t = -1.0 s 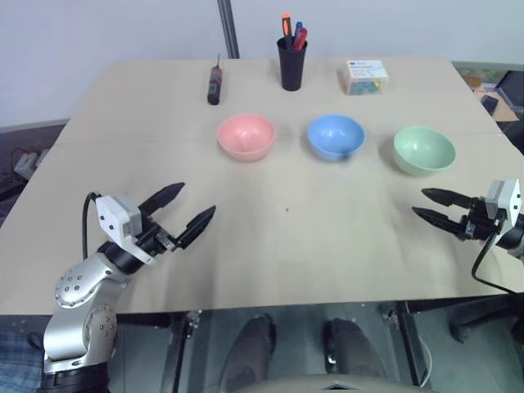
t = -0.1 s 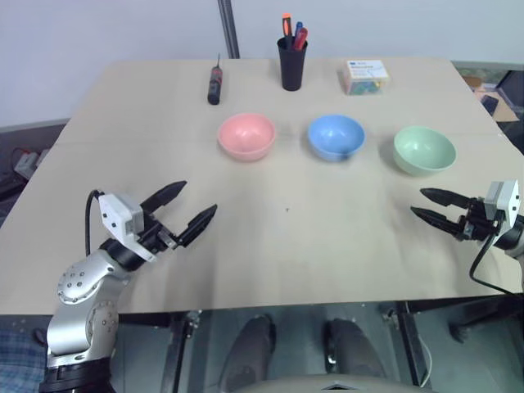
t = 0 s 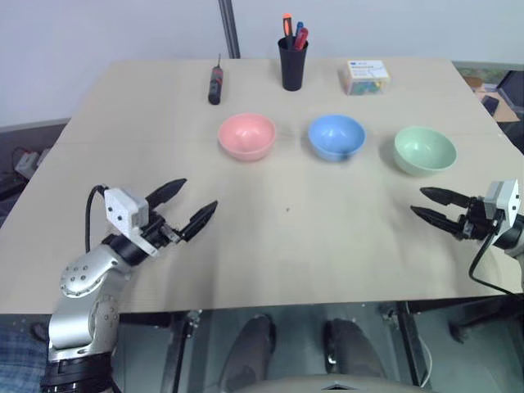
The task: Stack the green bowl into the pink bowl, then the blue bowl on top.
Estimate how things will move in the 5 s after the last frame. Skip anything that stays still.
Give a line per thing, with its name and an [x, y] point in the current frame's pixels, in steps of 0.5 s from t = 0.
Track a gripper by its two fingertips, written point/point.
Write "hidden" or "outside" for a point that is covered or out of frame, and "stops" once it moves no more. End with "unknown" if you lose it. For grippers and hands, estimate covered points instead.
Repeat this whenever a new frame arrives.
pink bowl: [246, 137] [246, 137] [246, 137] [257, 145] [283, 165] [308, 186] [314, 197] stops
left gripper: [187, 179]/[218, 201] [203, 146]/[235, 168] [231, 145]/[255, 163] [253, 157]/[270, 173] [279, 181]/[291, 195] [306, 205]/[312, 217] [323, 201]/[320, 227] [312, 169]/[315, 209] [265, 142]/[281, 183] [236, 150]/[257, 187] [229, 154]/[250, 192]
right gripper: [420, 189]/[410, 206] [413, 181]/[401, 200] [405, 172]/[392, 192] [405, 171]/[391, 192] [408, 171]/[394, 192] [411, 170]/[397, 192] [412, 172]/[398, 193] [412, 171]/[399, 191] [412, 159]/[399, 177] [406, 157]/[394, 174] [403, 160]/[394, 169]

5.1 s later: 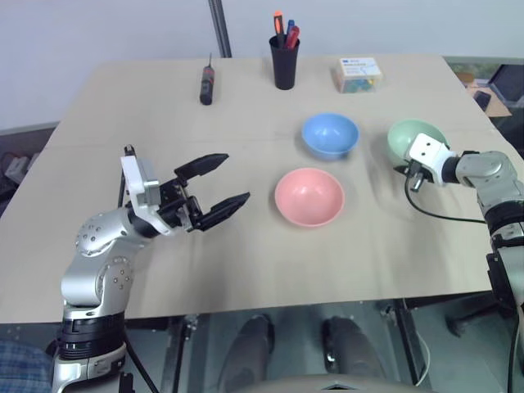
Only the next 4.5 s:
green bowl: [418, 145] [374, 125] [312, 177] [312, 198] stops
blue bowl: [330, 136] [330, 136] [330, 136] [330, 136] [330, 136] [333, 134] [331, 135] [316, 143] [313, 171] [316, 188]
left gripper: [228, 155]/[250, 193] [228, 160]/[246, 196] [226, 164]/[243, 199] [219, 151]/[239, 183] [207, 133]/[233, 159] [209, 128]/[236, 151] [217, 133]/[241, 158] [232, 147]/[248, 177] [236, 161]/[249, 193] [232, 174]/[245, 205]
right gripper: [402, 160]/[394, 168] [368, 150]/[357, 161] [310, 207]/[307, 218] [311, 177]/[311, 199] [321, 135]/[315, 159] [324, 143]/[317, 158] [322, 156]/[317, 165] [315, 170]/[310, 182] [331, 166]/[324, 194] [359, 144]/[346, 188]

